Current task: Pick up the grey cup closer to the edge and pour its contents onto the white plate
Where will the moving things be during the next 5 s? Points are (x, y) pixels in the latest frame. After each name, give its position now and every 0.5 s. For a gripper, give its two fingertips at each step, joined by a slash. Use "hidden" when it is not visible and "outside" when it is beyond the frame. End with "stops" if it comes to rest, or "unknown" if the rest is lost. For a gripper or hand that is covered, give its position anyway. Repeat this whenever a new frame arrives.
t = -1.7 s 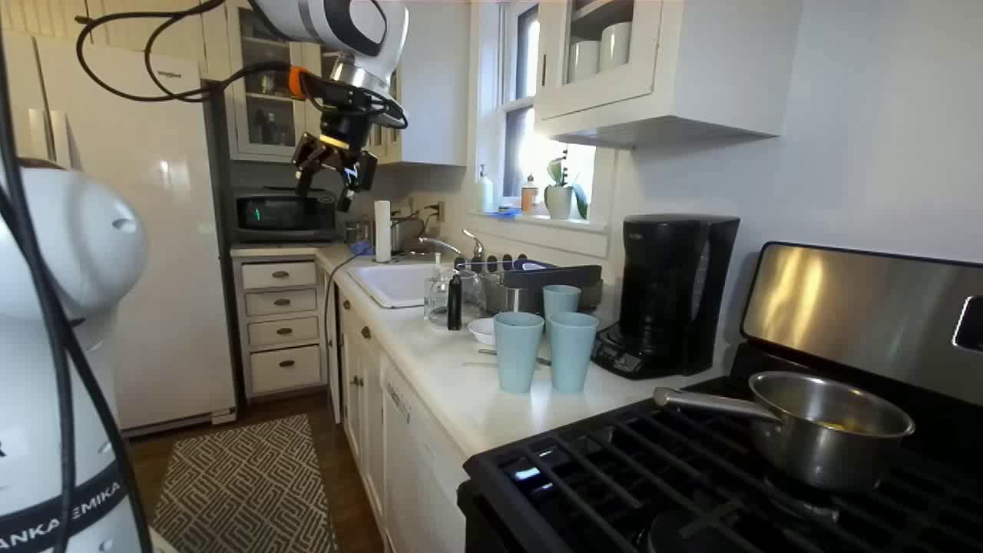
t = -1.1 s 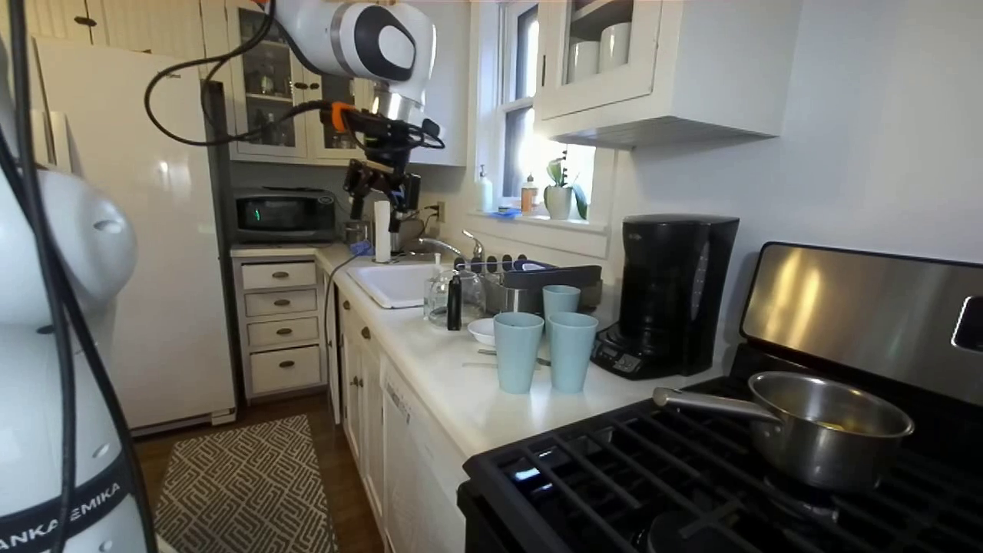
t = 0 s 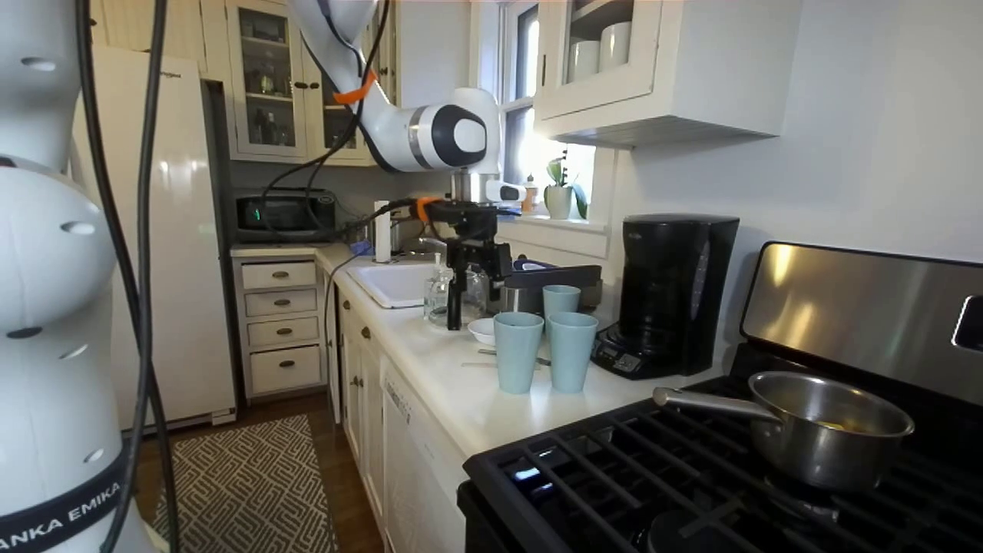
grey-blue plastic cup: (518, 352) (518, 352) (515, 350) (513, 349) (494, 302) (473, 273) (453, 248) (457, 236) (469, 231) (474, 238) (484, 240)
gripper: (494, 300)/(464, 292) (504, 314)/(478, 307) (501, 322)/(488, 319) (498, 318)/(496, 318) (490, 272)/(489, 272) (444, 228)/(443, 228) (449, 224)/(449, 223) (469, 212)/(469, 211) (471, 218)/(471, 217) (477, 228)/(478, 227) (492, 228)/(493, 227)

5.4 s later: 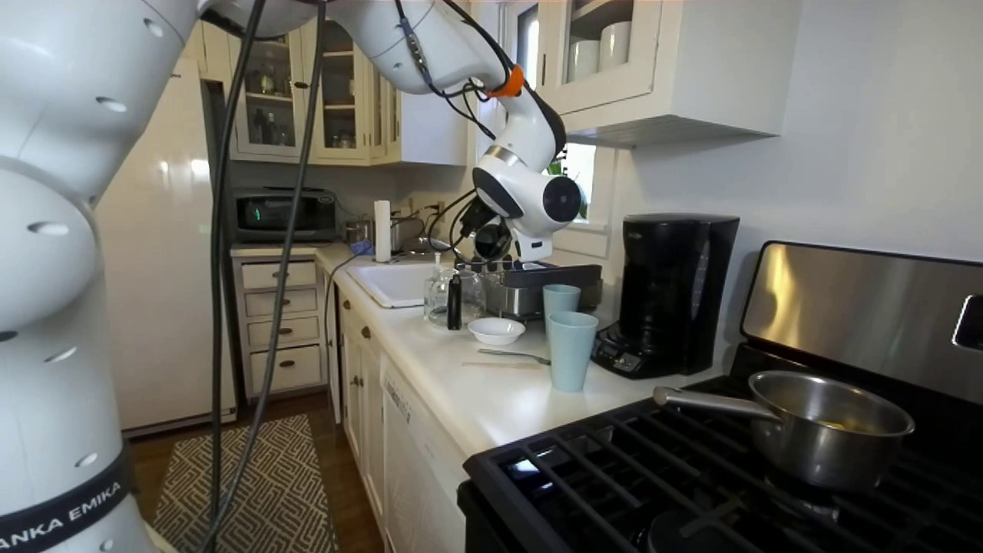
grey-blue plastic cup: (491, 241) (493, 249) (494, 257) (492, 263) (491, 266) (491, 266) (491, 263) (509, 235) stops
gripper: (499, 231)/(500, 230) (499, 240)/(500, 239) (502, 243)/(503, 242) (504, 243)/(505, 242) (504, 241)/(505, 240) (502, 248)/(503, 247) (504, 241)/(505, 240) (516, 224)/(517, 223) (520, 214)/(521, 213) stops

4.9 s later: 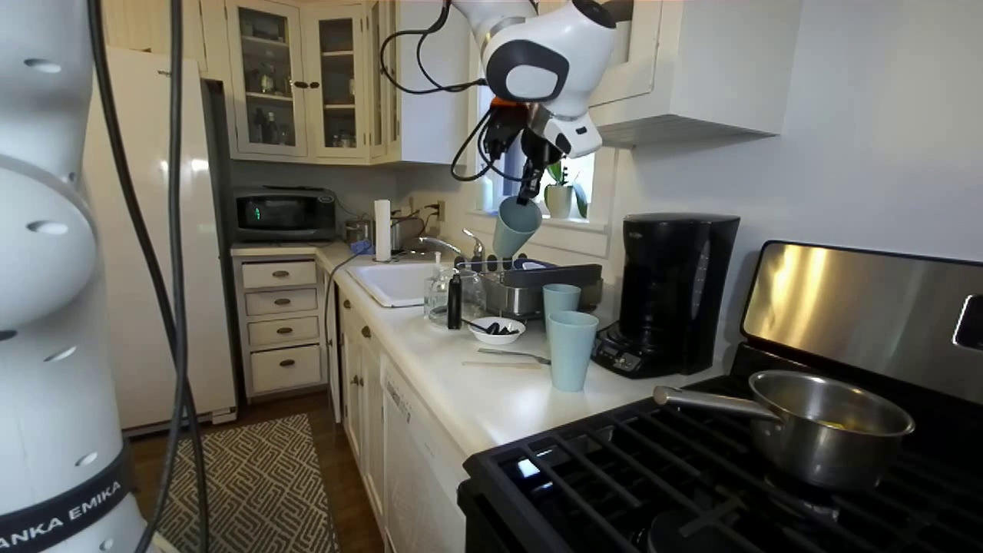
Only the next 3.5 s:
grey-blue plastic cup: (515, 227) (521, 251) (514, 283) (502, 302) (501, 321) (501, 344) (499, 354) (499, 355)
gripper: (521, 205)/(521, 204) (523, 219)/(522, 218) (516, 251)/(516, 251) (502, 270)/(502, 270) (500, 288)/(500, 288) (501, 311)/(501, 311) (502, 321)/(501, 320) (505, 282)/(498, 278)

